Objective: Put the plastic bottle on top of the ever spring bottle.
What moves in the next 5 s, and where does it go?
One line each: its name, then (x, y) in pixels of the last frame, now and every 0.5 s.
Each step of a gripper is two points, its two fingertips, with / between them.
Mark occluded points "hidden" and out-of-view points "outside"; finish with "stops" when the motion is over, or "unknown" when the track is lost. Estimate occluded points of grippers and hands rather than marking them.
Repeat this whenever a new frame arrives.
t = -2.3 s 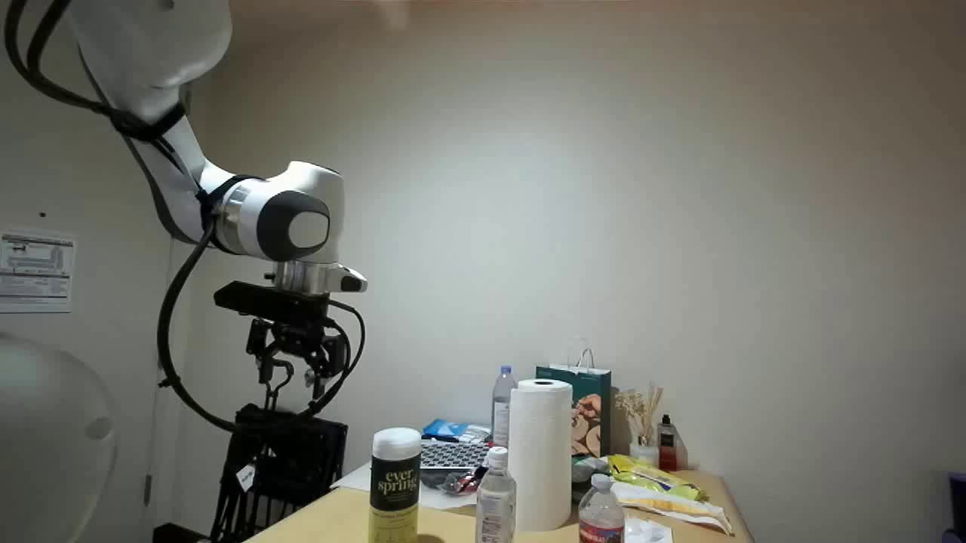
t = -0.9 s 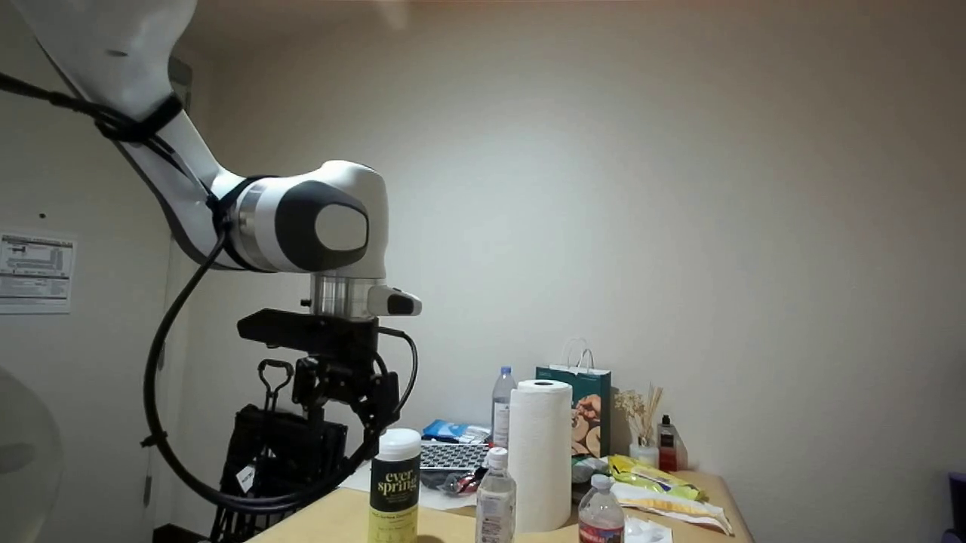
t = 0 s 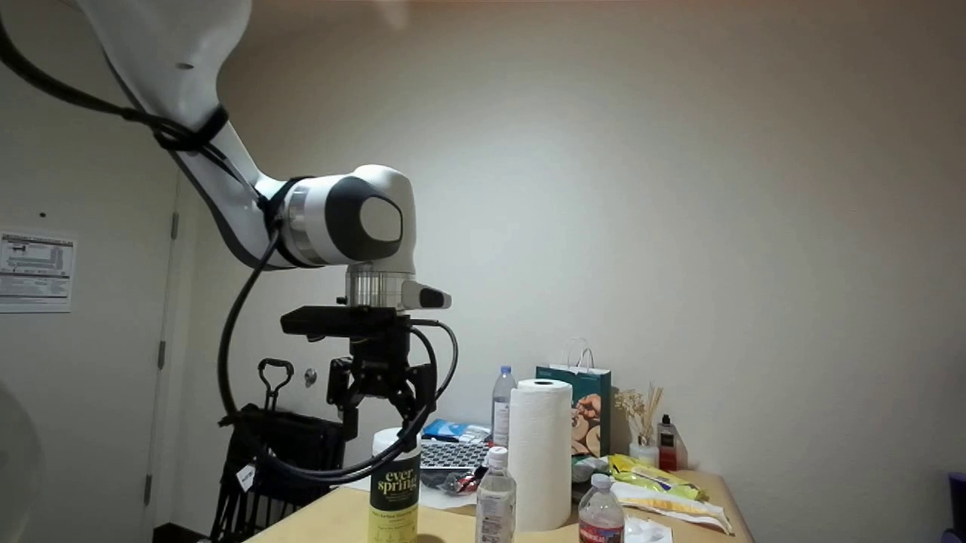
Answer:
gripper: (408, 450)/(354, 441) (436, 435)/(384, 430) (449, 441)/(397, 435) (486, 443)/(435, 438) (487, 444)/(436, 439) (506, 451)/(454, 446) (512, 461)/(461, 457) (515, 471)/(475, 468) (511, 471)/(490, 470) (519, 468)/(483, 466) (521, 467)/(471, 464)

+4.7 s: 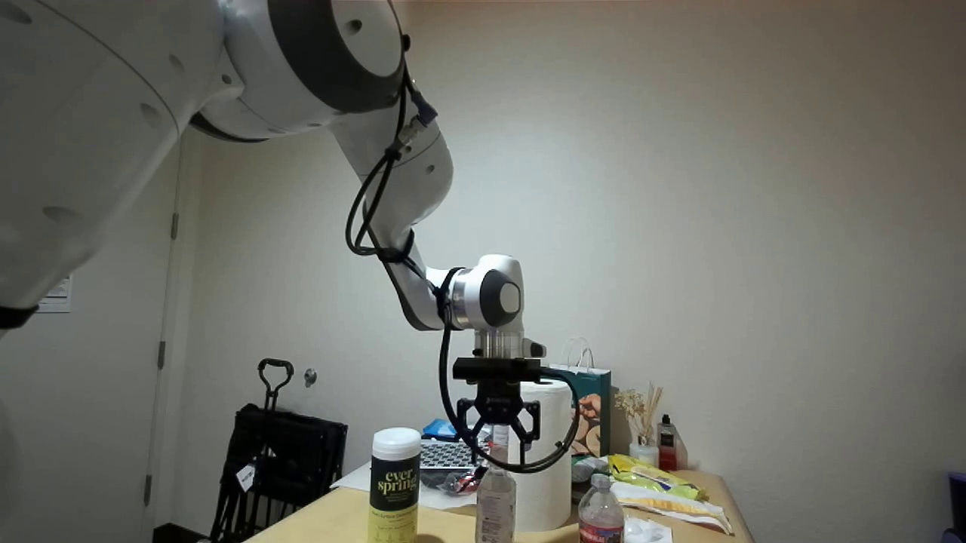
clear plastic bottle with brown liquid: (495, 516) (495, 516) (495, 516) (495, 516) (497, 516) (497, 516) (497, 516) (497, 516) (497, 516) (497, 516) (489, 488)

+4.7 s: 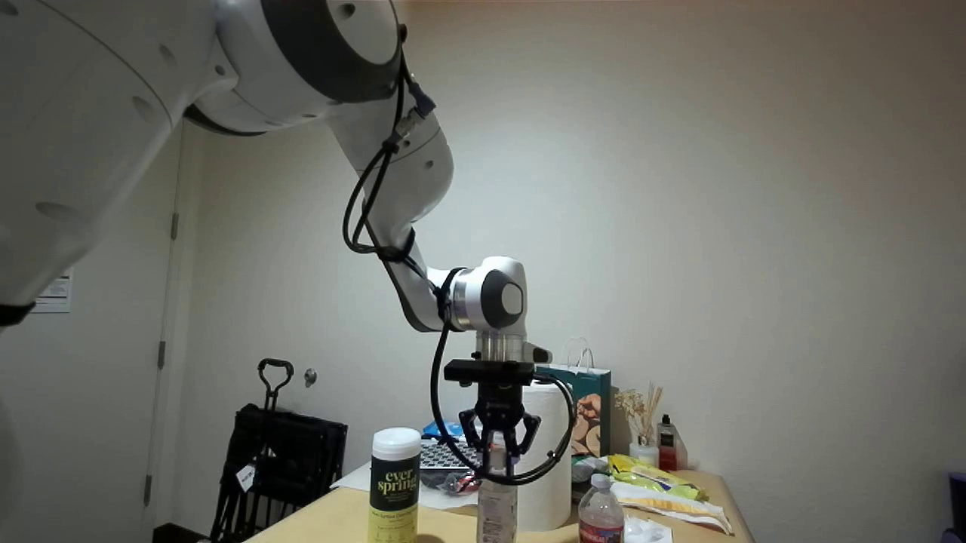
clear plastic bottle with brown liquid: (497, 516) (482, 463) (475, 431) (461, 404) (422, 371) (411, 361) (408, 361) (402, 365) (396, 371) (396, 374) (403, 377)
gripper: (509, 481)/(488, 478) (496, 435)/(476, 433) (485, 381)/(466, 381) (480, 374)/(460, 373) (431, 326)/(412, 326) (416, 314)/(396, 315) (421, 322)/(402, 324) (413, 324)/(394, 325) (409, 331)/(390, 331) (408, 333)/(389, 333) (416, 338)/(397, 338)

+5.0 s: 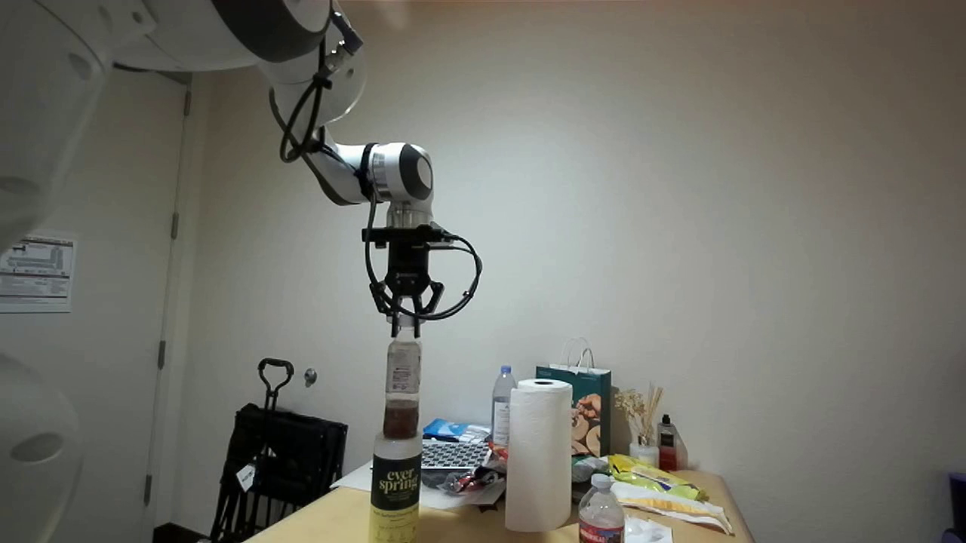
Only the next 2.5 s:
gripper: (416, 338)/(397, 338) (418, 337)/(399, 338) (419, 336)/(395, 337) (425, 338)/(380, 338) (426, 333)/(380, 334) (439, 299)/(393, 304)

